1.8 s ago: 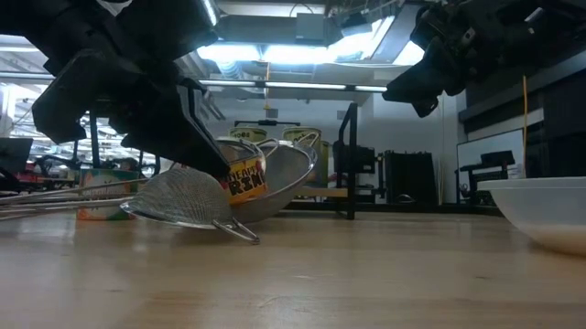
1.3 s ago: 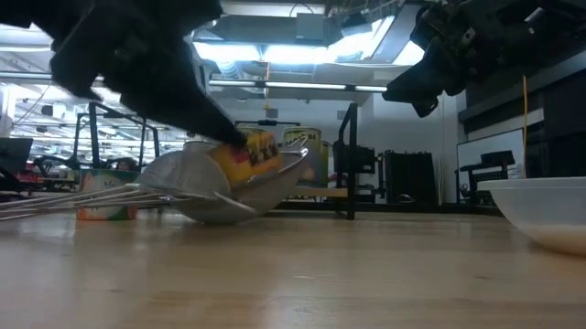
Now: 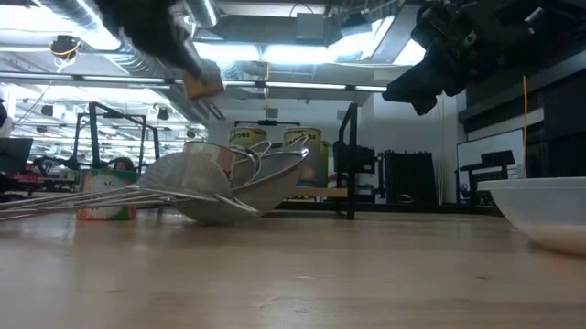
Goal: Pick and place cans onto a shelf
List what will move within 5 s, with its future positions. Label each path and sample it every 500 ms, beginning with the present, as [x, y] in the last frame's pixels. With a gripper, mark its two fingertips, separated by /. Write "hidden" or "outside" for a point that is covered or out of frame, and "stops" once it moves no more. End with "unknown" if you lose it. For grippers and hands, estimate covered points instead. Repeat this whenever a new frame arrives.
yellow pineapple can: [203, 80] [197, 155] hidden hidden hidden hidden hidden hidden hidden hidden hidden
robot's left gripper: [200, 72]/[200, 72] [196, 142]/[196, 142] [194, 165]/[194, 165] [195, 167]/[192, 167] [202, 159]/[198, 160] [212, 135]/[211, 135] [209, 142]/[210, 142] [209, 153]/[210, 153] [203, 166]/[204, 166] stops

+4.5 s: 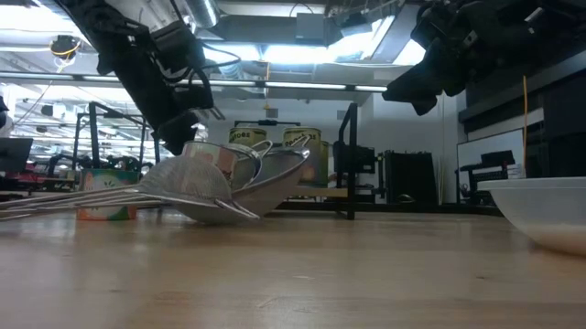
conical mesh strainer: [183, 183] [183, 182] [183, 185] [183, 185] [183, 185] [183, 184] [183, 182] [183, 182] [183, 184] [185, 178] [187, 170]
robot's left gripper: [201, 169]/[201, 169] [204, 168]/[204, 168] [200, 170]/[200, 170] [202, 169]/[200, 170] [209, 157]/[207, 158] [207, 125]/[203, 119] [217, 92]/[212, 84] [213, 121]/[209, 116] [215, 143]/[212, 142] [194, 157]/[190, 156] [193, 156]/[192, 156]

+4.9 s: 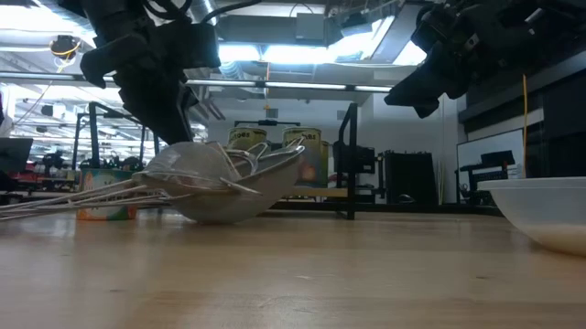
red and white can: [199, 166] [208, 131] [216, 95] [219, 72] [194, 98] [170, 124] [169, 156] [174, 164] stops
conical mesh strainer: [187, 168] [186, 177] [186, 186] [186, 191] [187, 184] [188, 177] [189, 183] [189, 188] [189, 189] [189, 185] [190, 181]
robot's left gripper: [193, 156]/[192, 156] [194, 150]/[194, 150] [201, 73]/[201, 73] [201, 52]/[201, 52] [174, 63]/[174, 63] [161, 110]/[161, 110] [162, 142]/[162, 142] [169, 149]/[169, 149] stops

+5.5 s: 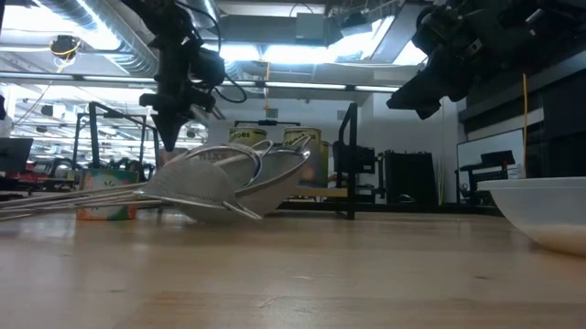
robot's left gripper: [169, 150]/[169, 150] [162, 160]/[162, 160] [168, 161]/[167, 161] [171, 161]/[168, 161] [171, 160]/[170, 161] [180, 159]/[181, 161] [179, 159]/[181, 160] [178, 159]/[178, 160] [175, 160]/[175, 160] [171, 160]/[171, 160] [173, 145]/[173, 145]

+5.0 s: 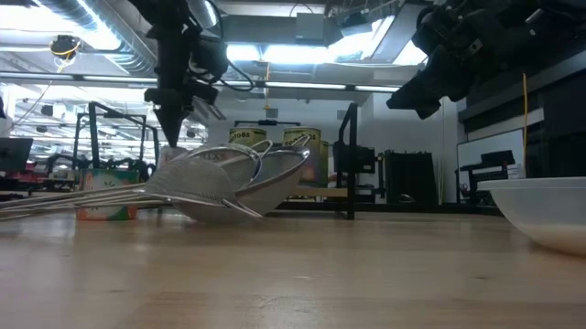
red and white can: [175, 163] [171, 163] [172, 164] [169, 167] [166, 171] stops
robot's left gripper: [173, 145]/[173, 145] [168, 145]/[168, 145] [172, 145]/[172, 145] [167, 145]/[167, 145] [164, 144]/[164, 144] [152, 150]/[152, 150] [174, 163]/[174, 163] [184, 161]/[184, 161] [191, 151]/[191, 151] [180, 149]/[178, 152] [163, 153]/[162, 155]

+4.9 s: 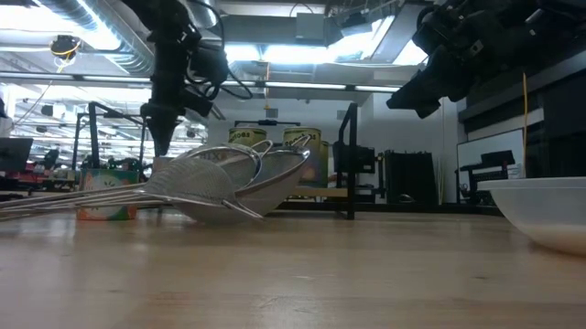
robot's left gripper: [164, 152]/[162, 154] [163, 155]/[162, 156] [166, 160]/[165, 161] [169, 162]/[169, 162] [175, 162]/[175, 162] [176, 162]/[177, 163] [182, 154]/[183, 155] [181, 124]/[182, 122] [143, 145]/[140, 142] [123, 156]/[119, 155] [107, 175]/[103, 175]

